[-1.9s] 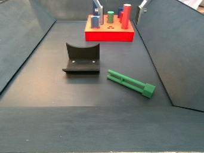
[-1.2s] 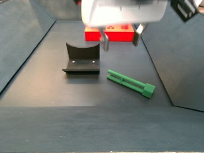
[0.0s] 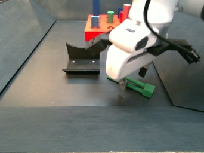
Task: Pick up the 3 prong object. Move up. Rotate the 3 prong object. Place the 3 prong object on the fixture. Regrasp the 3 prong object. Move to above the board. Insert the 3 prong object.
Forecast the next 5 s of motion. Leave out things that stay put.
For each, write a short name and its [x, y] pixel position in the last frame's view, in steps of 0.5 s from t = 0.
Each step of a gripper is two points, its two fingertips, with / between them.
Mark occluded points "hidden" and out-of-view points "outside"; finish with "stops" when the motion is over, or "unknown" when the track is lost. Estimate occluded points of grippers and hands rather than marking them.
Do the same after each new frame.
green 3 prong object: [132, 84] [132, 84] [132, 83] [132, 83] [132, 71] [132, 60] [132, 50] [133, 49] [132, 49] [131, 49] [131, 48]
gripper: [124, 88]/[140, 77] [124, 91]/[139, 79] [129, 88]/[136, 83] [127, 86]/[134, 81] [126, 82]/[133, 77] [126, 70]/[134, 65] [126, 52]/[134, 48] [125, 51]/[135, 49] [124, 50]/[136, 51] [124, 49]/[136, 52] [125, 48]/[136, 53]

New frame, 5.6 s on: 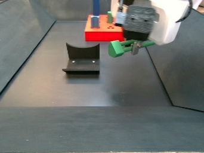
green 3 prong object: [130, 47] [131, 45] [133, 45] [134, 46] [135, 48] [135, 49] [134, 49] [133, 56] [131, 68] [126, 73] [126, 73]
gripper: [127, 47]/[134, 54] [128, 47]/[132, 54] [130, 47]/[130, 54] [132, 48]/[128, 53] [134, 49]/[126, 52] [135, 49]/[125, 51] [136, 50]/[124, 50] [135, 56]/[124, 56] [133, 68]/[122, 68] [137, 73]/[115, 73] [139, 63]/[115, 63]

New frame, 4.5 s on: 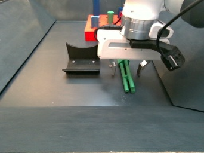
gripper: [137, 73]/[115, 73] [139, 63]/[115, 63] [143, 50]/[117, 49] [141, 48]/[119, 53] [138, 46]/[122, 55] [134, 45]/[126, 57] [129, 44]/[132, 58] [125, 44]/[136, 58] [122, 45]/[140, 57] [119, 46]/[143, 56] [117, 48]/[144, 53]

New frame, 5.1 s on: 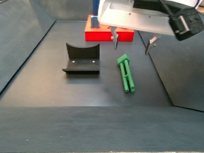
green 3 prong object: [126, 73] [126, 73] [126, 73] [126, 73] [128, 72] [130, 61] [133, 47] [136, 31] [131, 26] [113, 33] [99, 34]
gripper: [117, 48]/[144, 53] [117, 50]/[144, 52] [117, 60]/[142, 61] [116, 70]/[139, 72] [121, 72]/[131, 73] [123, 62]/[134, 62] [124, 49]/[136, 50] [127, 32]/[140, 33] [122, 30]/[134, 30] [107, 36]/[118, 36] [94, 39]/[104, 39]

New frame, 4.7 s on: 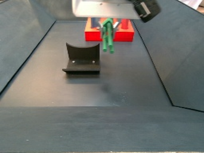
green 3 prong object: [108, 35] [93, 33] [84, 22] [81, 15] [83, 25] [83, 40] [83, 48] stops
gripper: [102, 37]/[112, 37] [90, 39]/[100, 40] [76, 22]/[88, 23] [76, 14]/[88, 14] [77, 20]/[88, 20] [77, 41]/[88, 40] [77, 48]/[87, 48] [71, 48]/[93, 48] [68, 35]/[92, 35] [64, 16]/[91, 15] outside

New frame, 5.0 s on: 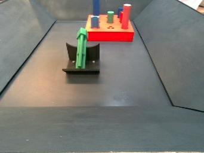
gripper: outside outside outside outside outside outside outside [70, 20]/[95, 18] [72, 36]/[95, 34] [73, 45]/[95, 43] [75, 35]/[85, 35]

